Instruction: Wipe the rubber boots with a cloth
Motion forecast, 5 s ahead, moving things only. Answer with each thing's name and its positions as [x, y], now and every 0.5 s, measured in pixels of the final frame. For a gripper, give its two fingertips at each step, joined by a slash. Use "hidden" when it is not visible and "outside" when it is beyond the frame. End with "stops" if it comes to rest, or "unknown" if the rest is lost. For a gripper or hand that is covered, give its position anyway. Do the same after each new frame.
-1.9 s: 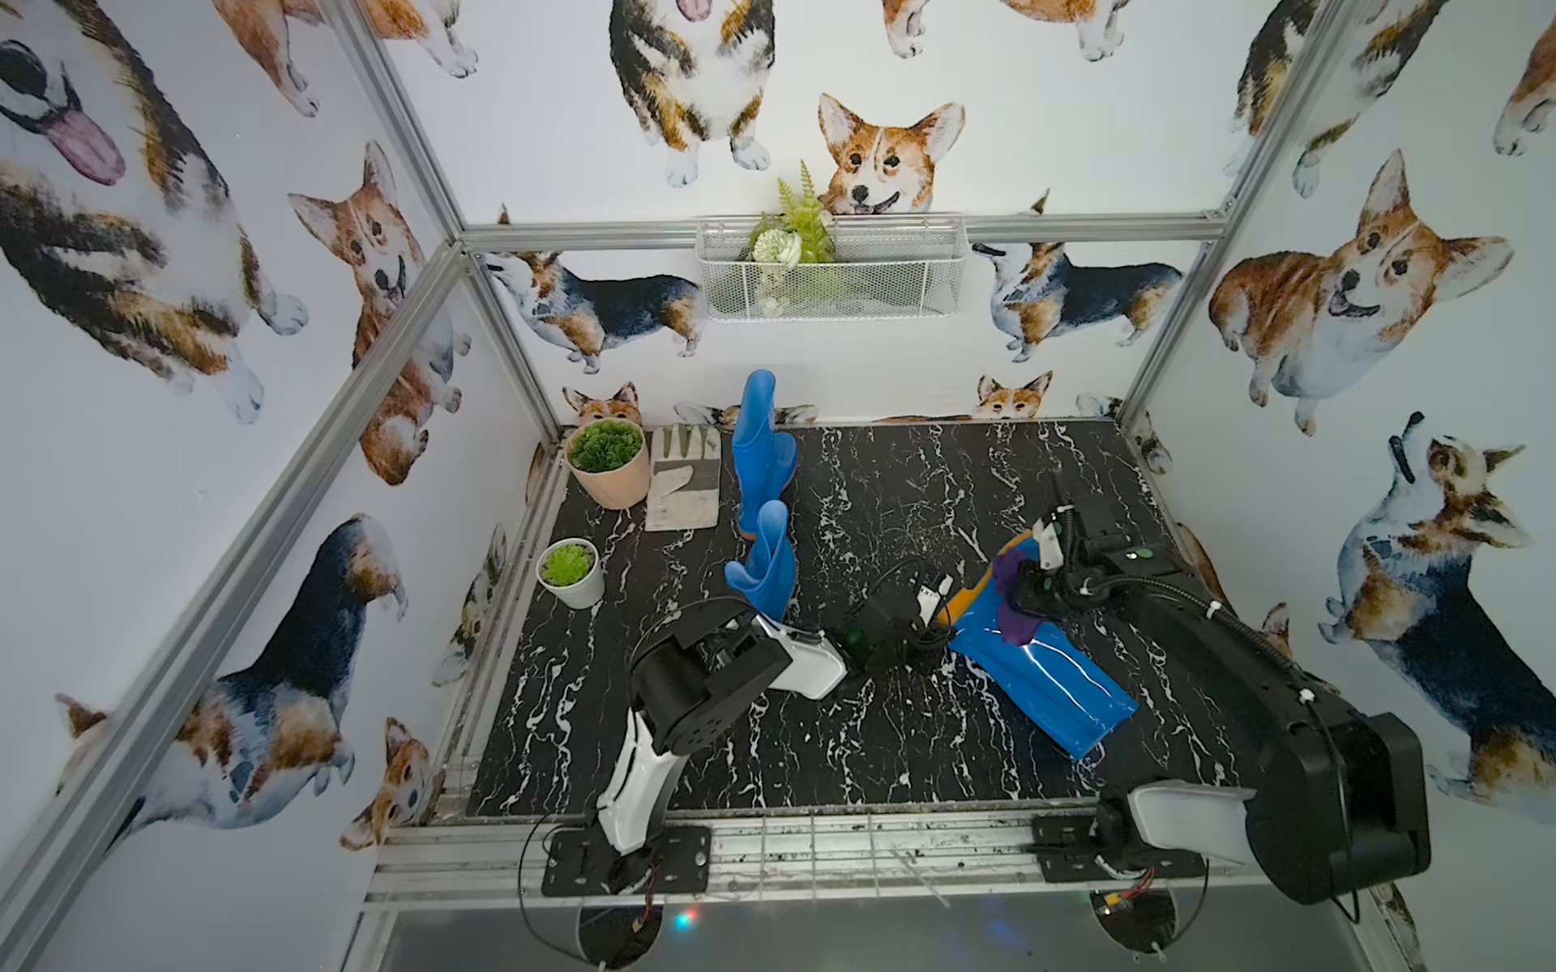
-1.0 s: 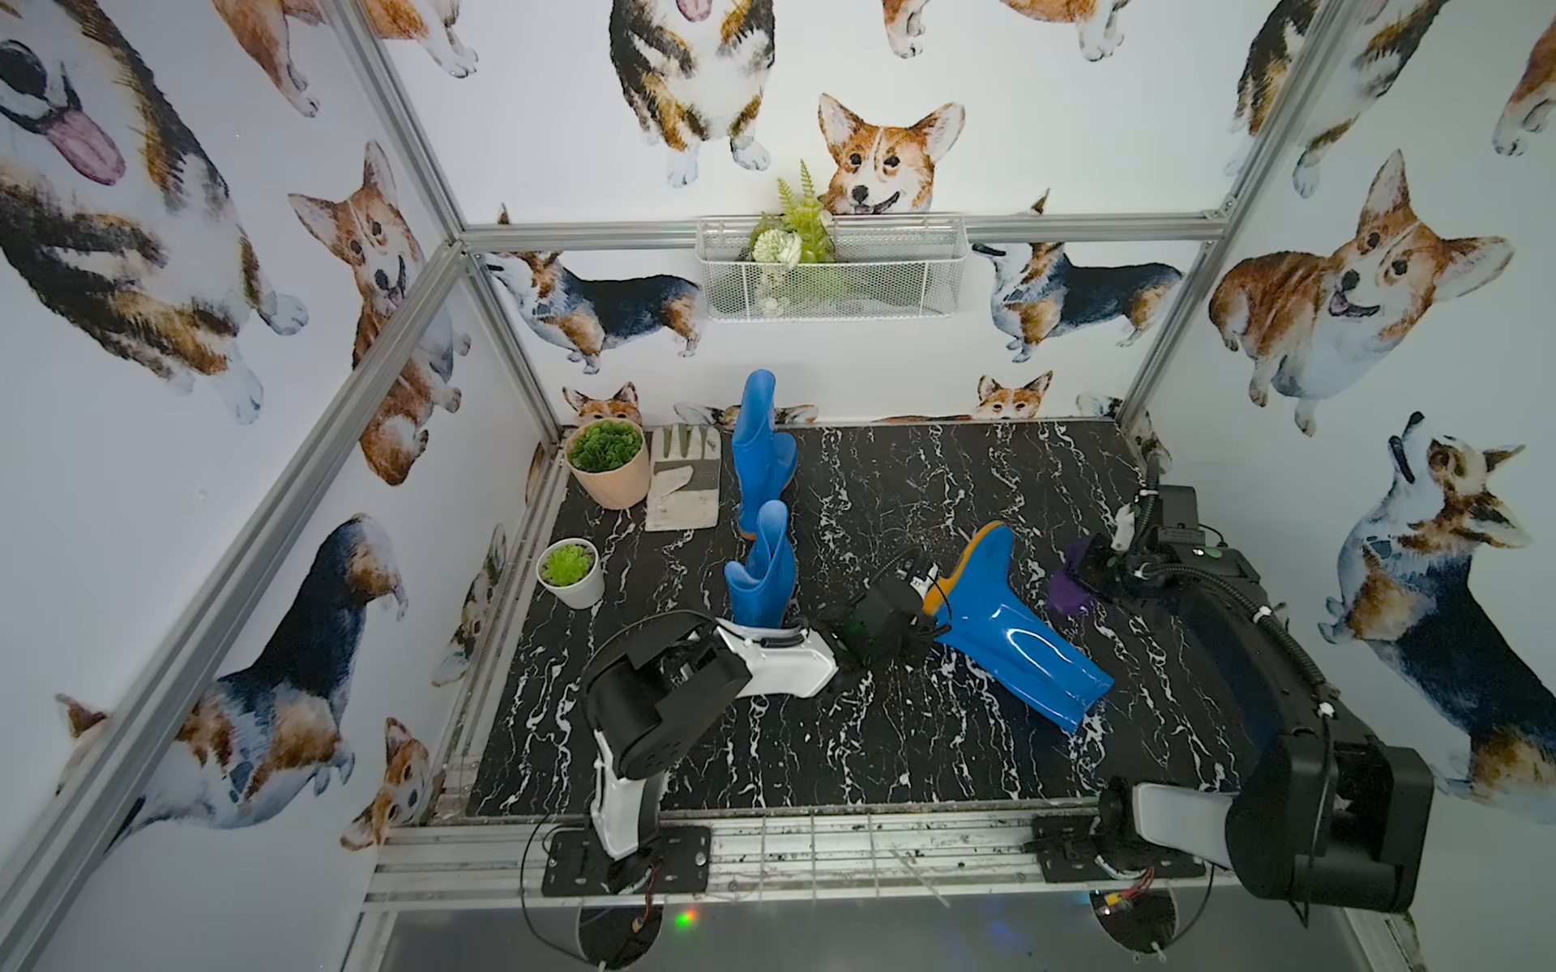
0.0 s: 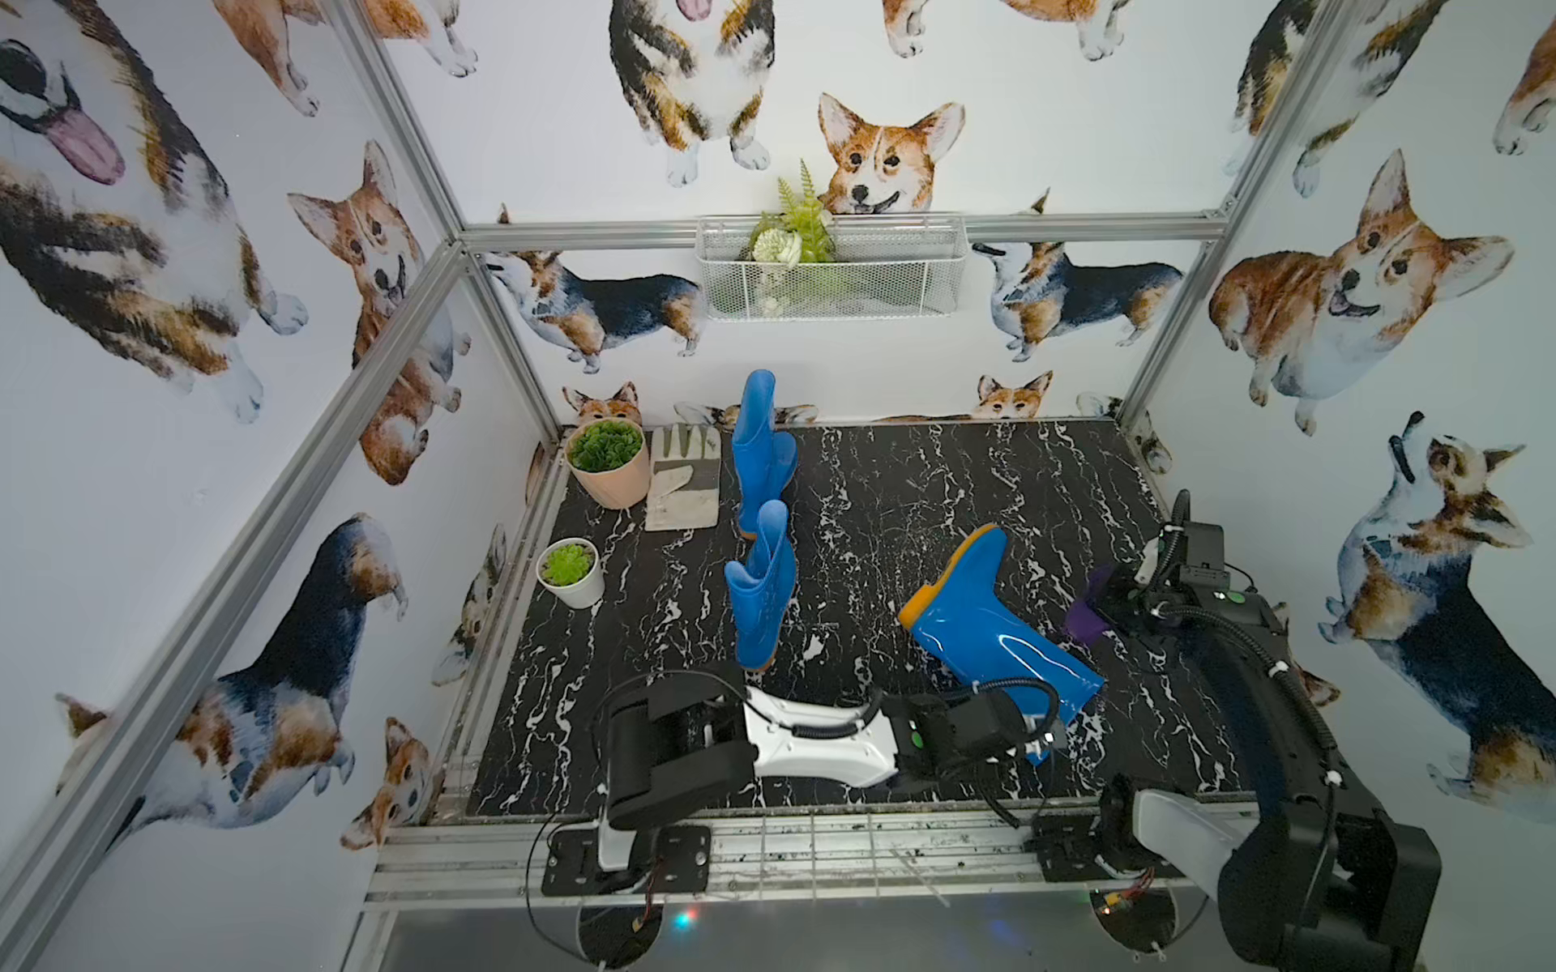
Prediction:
blue rubber boot: [994, 642] [993, 633] [960, 583] [974, 546] [1049, 568] [981, 601] [952, 623] [942, 631] [938, 629] [948, 632] [973, 641]
purple cloth: [1092, 607] [1090, 607] [1089, 605] [1091, 606] [1098, 597] [1066, 620] [1056, 634] [1022, 623] [1015, 617] [1019, 612] [1033, 610]
left gripper: [1040, 710]/[1045, 736] [1086, 706]/[1092, 729] [1043, 627]/[1048, 642] [1011, 507]/[1018, 519] [1054, 538]/[1058, 552] [929, 586]/[924, 598] [873, 613]/[870, 627] [881, 617]/[881, 632] [875, 613]/[877, 628] [878, 625]/[881, 638] [899, 653]/[901, 665]
right gripper: [1097, 598]/[1099, 610] [1095, 598]/[1097, 610] [1092, 595]/[1094, 607] [1091, 599]/[1093, 611] [1104, 593]/[1106, 605] [1075, 613]/[1078, 625] [1066, 623]/[1068, 635] [1022, 607]/[1026, 617] [1011, 597]/[1016, 607] [1013, 590]/[1018, 600] [1027, 590]/[1031, 600]

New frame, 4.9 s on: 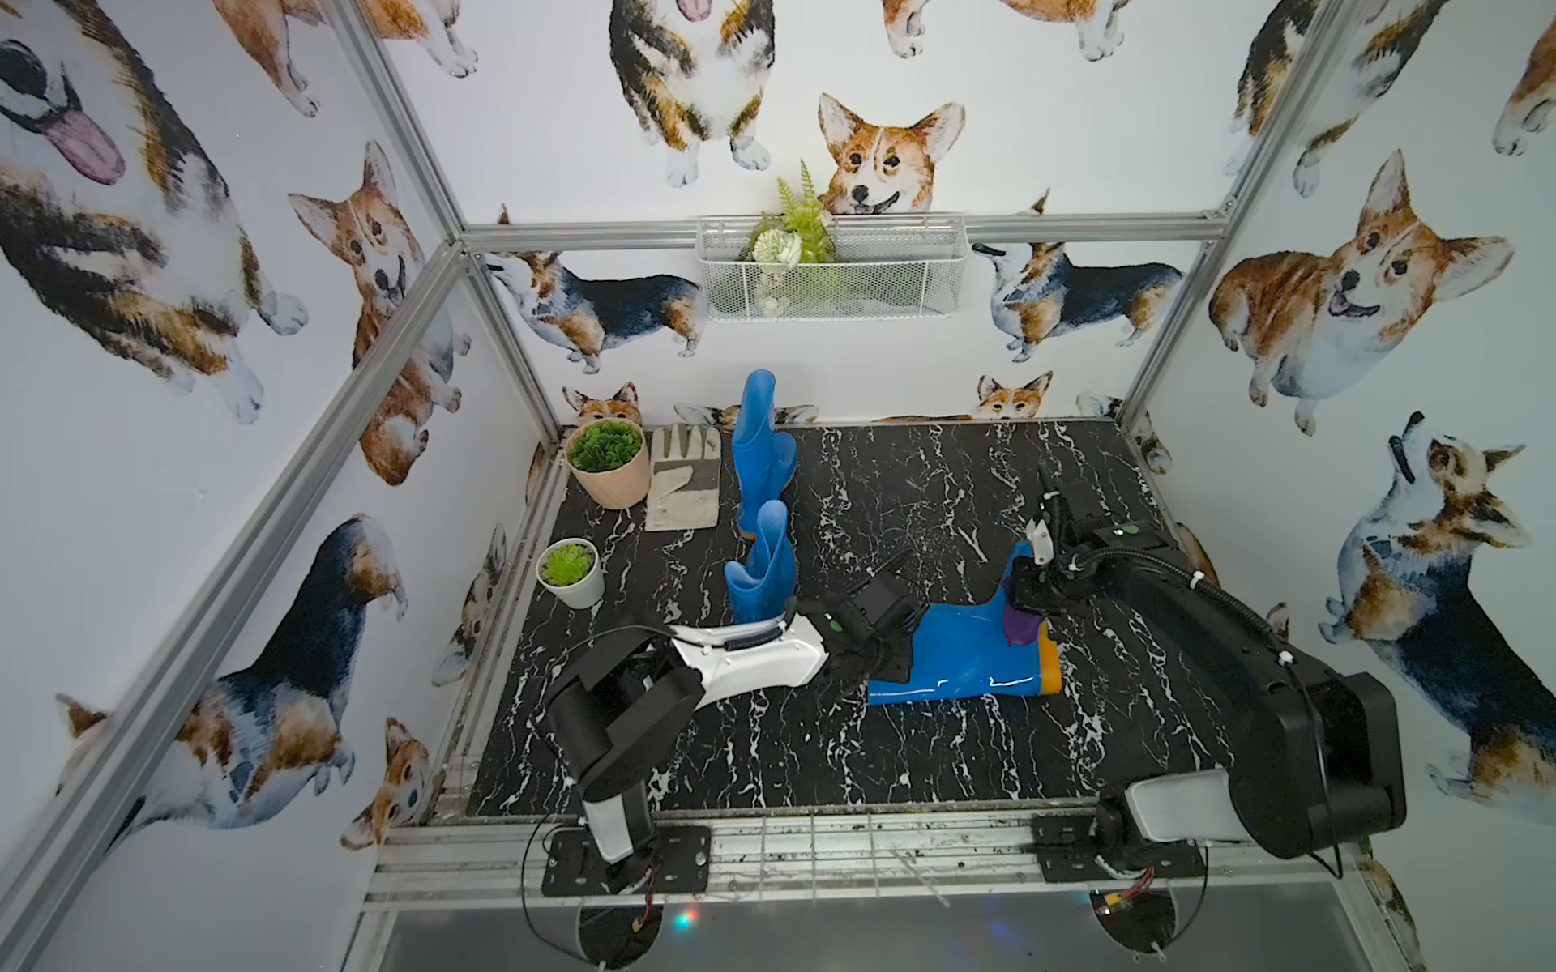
purple cloth: [1024, 607] [1070, 620] [1045, 632] [1040, 632] [1019, 620] [894, 625] [901, 623] [929, 608] [957, 593] [906, 612] [953, 614]
left gripper: [900, 654]/[902, 666] [895, 651]/[897, 663] [897, 651]/[900, 663] [890, 654]/[892, 666] [883, 659]/[885, 671] [872, 664]/[875, 676] [869, 667]/[872, 679] [866, 668]/[869, 681] [864, 670]/[866, 682] [853, 675]/[856, 687] [847, 674]/[849, 686]
right gripper: [1016, 586]/[1021, 595] [1070, 605]/[1072, 617] [1045, 617]/[1048, 629] [1040, 615]/[1043, 627] [1016, 603]/[1021, 615] [889, 609]/[894, 621] [898, 612]/[905, 621] [929, 598]/[935, 607] [961, 584]/[966, 593] [907, 600]/[912, 612] [959, 609]/[962, 621]

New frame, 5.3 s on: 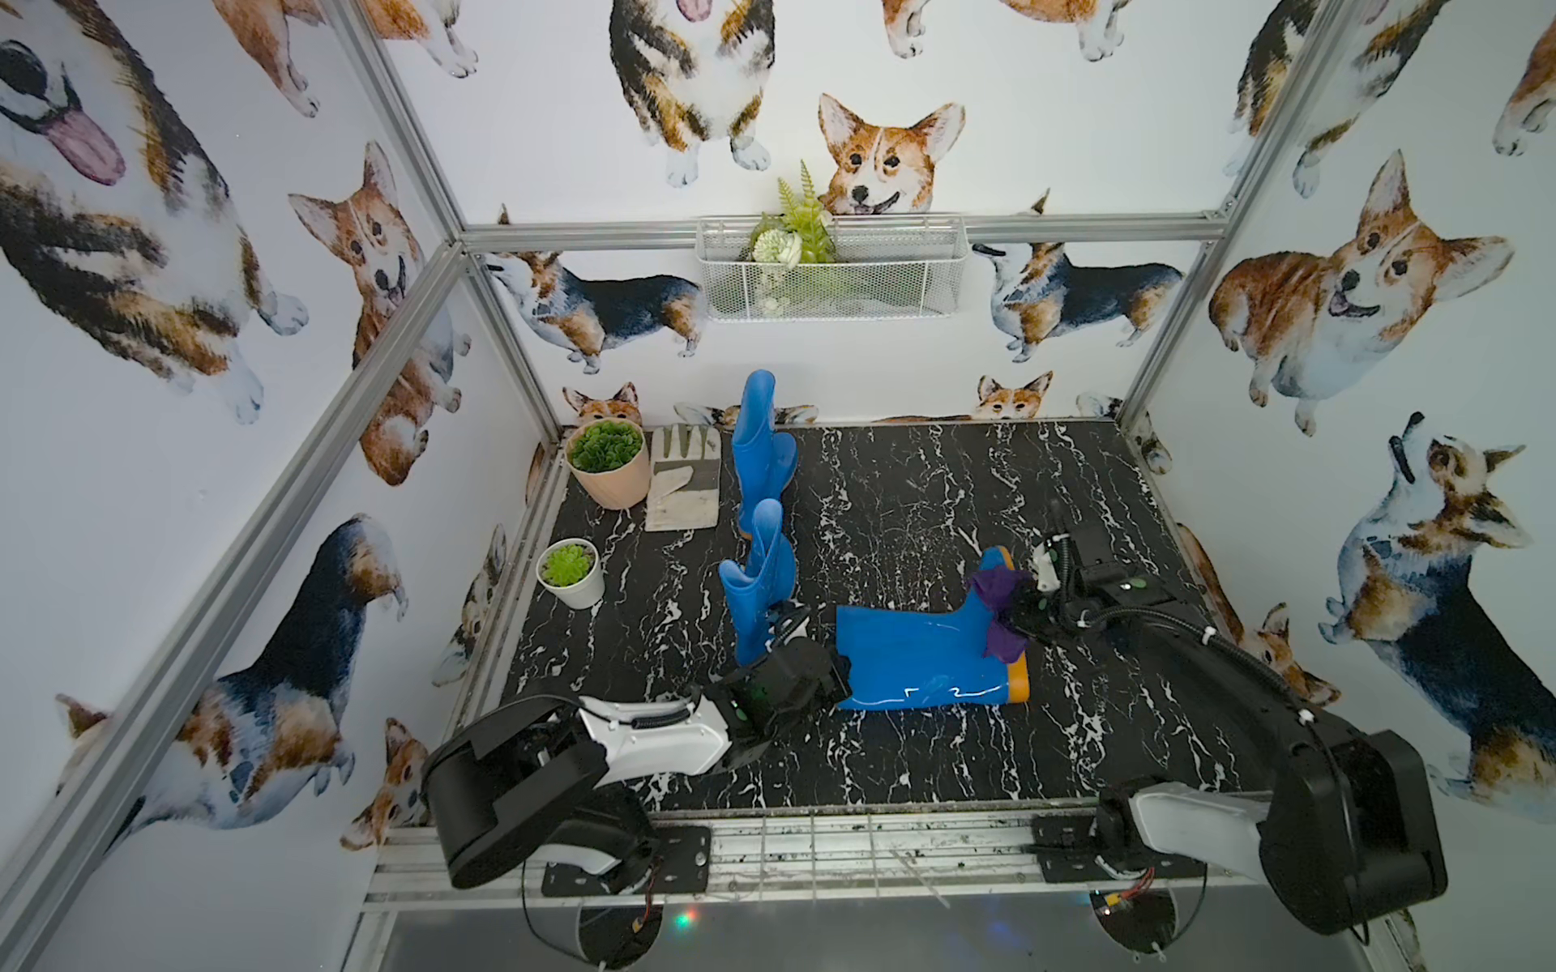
purple cloth: [999, 612] [907, 649] [1016, 588] [999, 606] [982, 625] [954, 652] [885, 714] [941, 695] [897, 731] [976, 674] [939, 642]
right gripper: [1009, 612]/[1011, 625] [906, 639]/[908, 652] [1021, 581]/[1024, 593] [1002, 598]/[1004, 610] [983, 615]/[985, 628] [952, 642]/[955, 654] [875, 705]/[883, 714] [940, 686]/[945, 697] [895, 717]/[902, 727] [976, 655]/[980, 666] [945, 628]/[953, 634]

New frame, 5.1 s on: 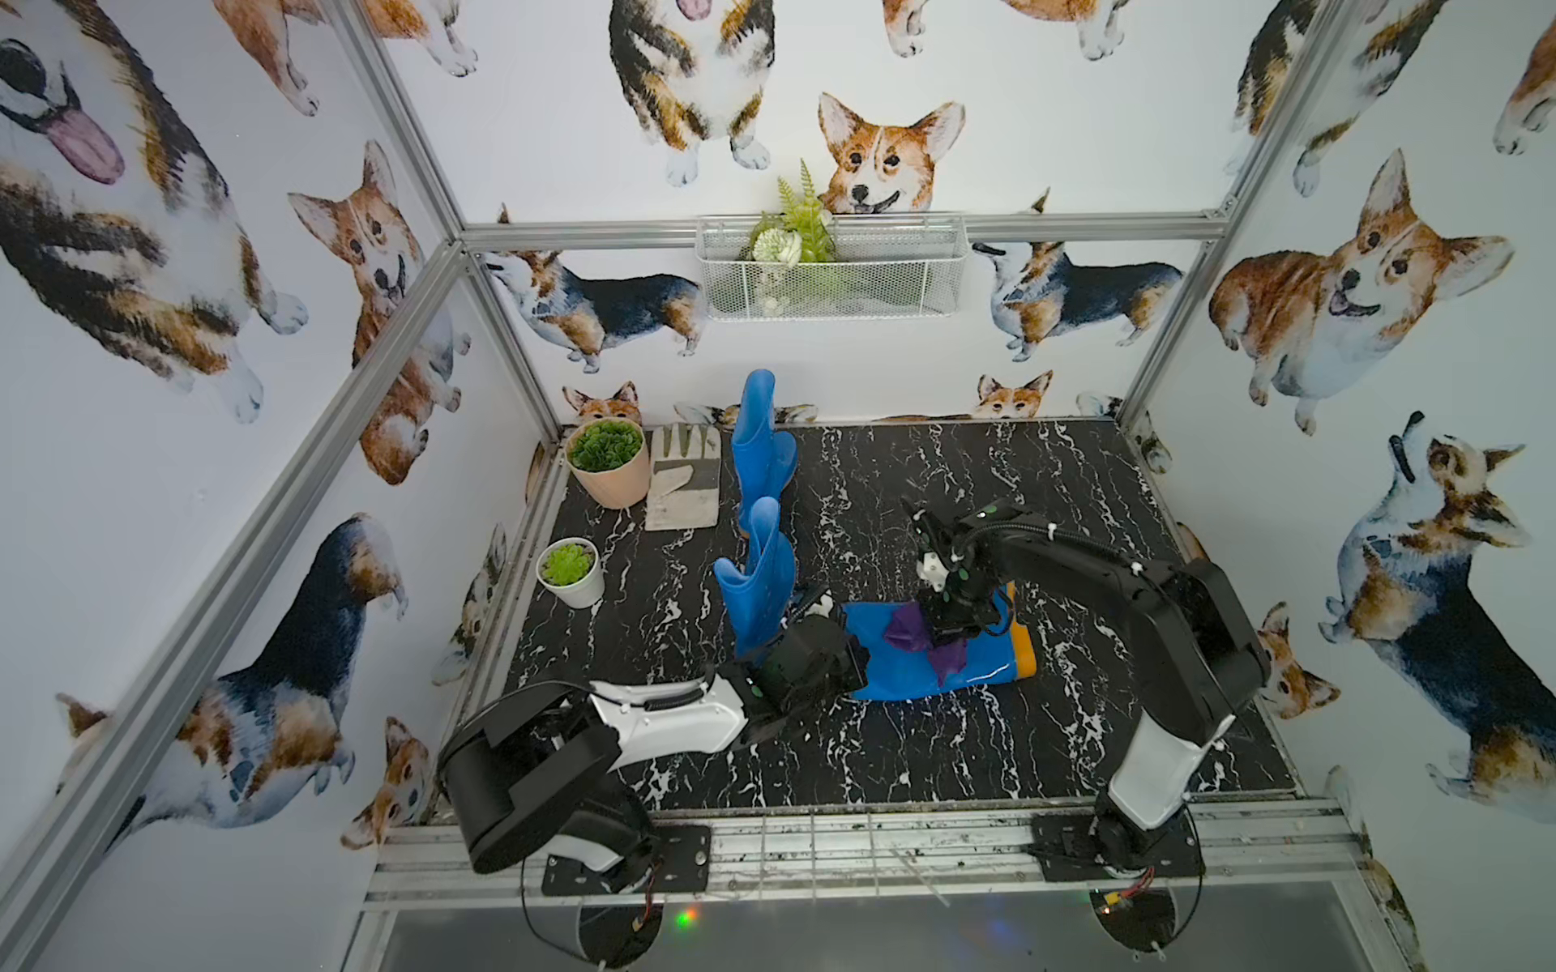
blue rubber boot: [943, 637] [946, 637] [948, 636] [947, 635] [946, 634] [948, 625] [956, 610] [943, 602] [931, 594] [924, 604] [919, 618]
purple cloth: [926, 637] [926, 617] [927, 604] [929, 601] [931, 598] [1007, 544] [936, 693] [970, 679] [1005, 666] [993, 642] [969, 615]
left gripper: [861, 659]/[863, 671] [861, 659]/[863, 671] [860, 658]/[863, 670] [859, 656]/[862, 668] [858, 654]/[861, 666] [870, 644]/[873, 656] [880, 627]/[883, 639] [886, 617]/[888, 629] [891, 607]/[894, 619] [883, 615]/[886, 627] [872, 627]/[875, 639]
right gripper: [934, 625]/[943, 629] [932, 605]/[942, 610] [933, 591]/[943, 596] [937, 587]/[947, 592] [941, 583]/[951, 588] [1019, 535]/[1024, 547] [948, 700]/[953, 712] [981, 691]/[985, 703] [1014, 682]/[1017, 694] [1002, 651]/[1006, 663] [979, 615]/[983, 627]

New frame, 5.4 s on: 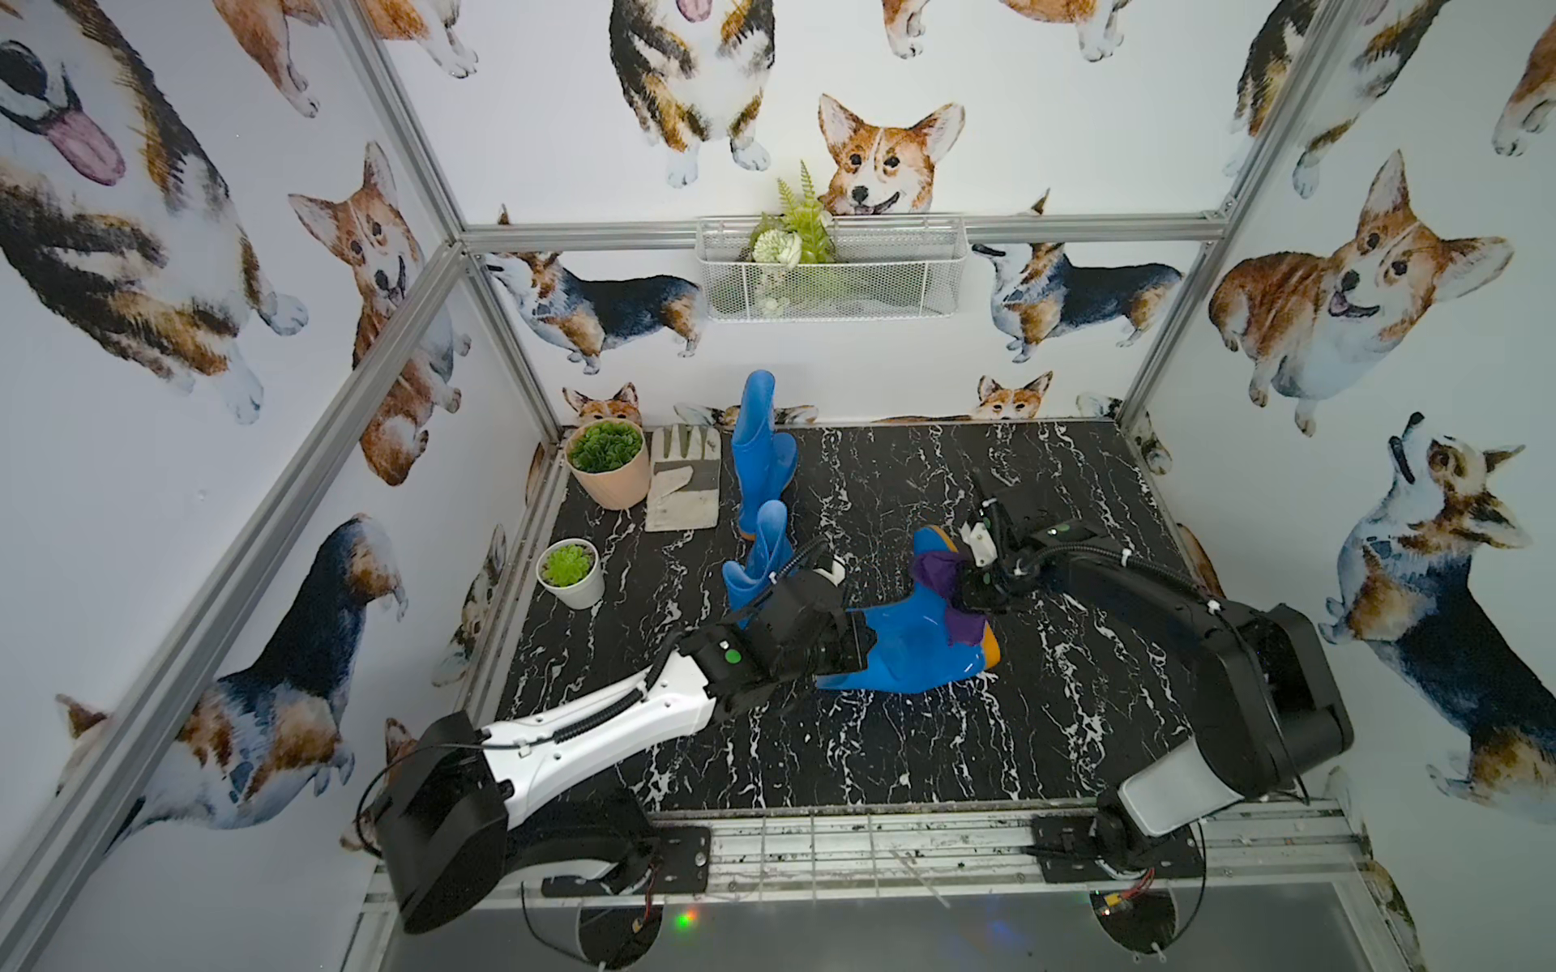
blue rubber boot: [914, 629] [927, 640] [941, 651] [943, 652] [936, 618] [922, 589] [903, 576] [886, 566] [877, 548] [867, 526] [875, 530]
purple cloth: [951, 593] [966, 624] [982, 655] [1020, 638] [995, 647] [1046, 614] [1048, 629] [1036, 654] stops
left gripper: [863, 637]/[866, 649] [863, 631]/[863, 643] [863, 626]/[861, 638] [865, 615]/[863, 627] [875, 583]/[873, 595] [883, 560]/[881, 573] [887, 544]/[885, 556] [887, 527]/[884, 539] [876, 503]/[871, 515] [870, 482]/[865, 495] [883, 474]/[875, 488]
right gripper: [960, 586]/[965, 598] [976, 620]/[980, 632] [991, 654]/[994, 666] [1026, 632]/[1028, 644] [1000, 638]/[1003, 650] [1050, 608]/[1053, 621] [1061, 583]/[1060, 611] [1042, 570]/[1036, 613] [960, 579]/[950, 618] [885, 558]/[875, 588] [907, 544]/[900, 576]

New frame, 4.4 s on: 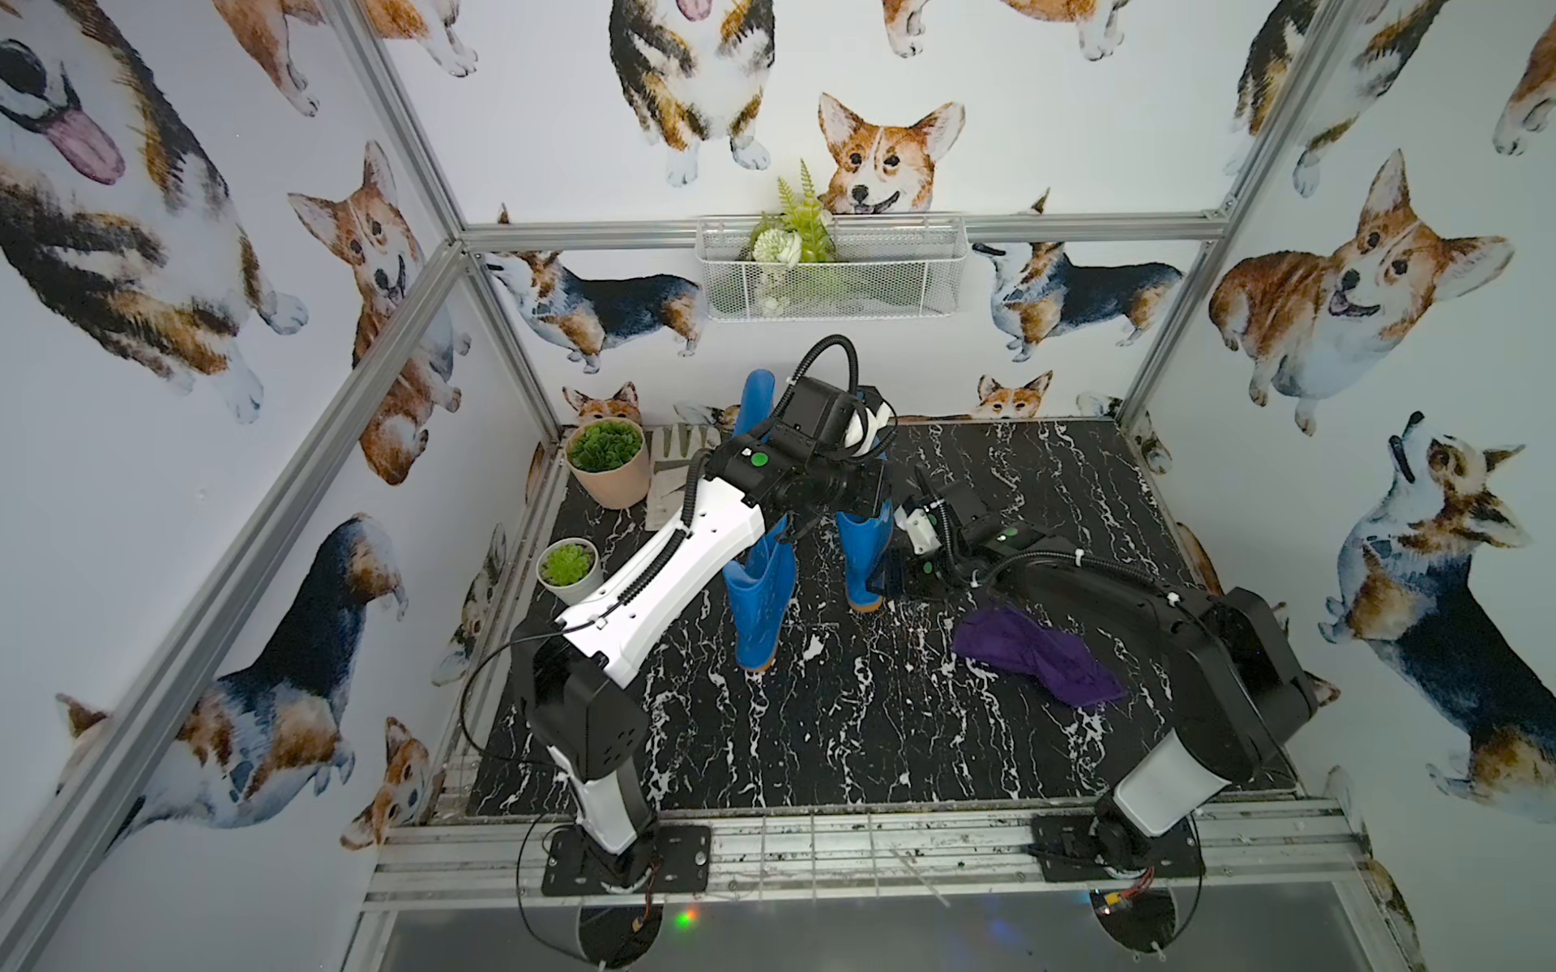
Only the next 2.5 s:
left gripper: [868, 484]/[863, 496] [880, 475]/[873, 490] [768, 458]/[766, 479] [728, 489]/[729, 511] [714, 533]/[717, 554] [700, 576]/[705, 598]
right gripper: [880, 561]/[870, 590] [902, 547]/[895, 578] [983, 517]/[975, 555] [1015, 526]/[1008, 563] [1031, 545]/[1024, 580] [1048, 564]/[1040, 598]

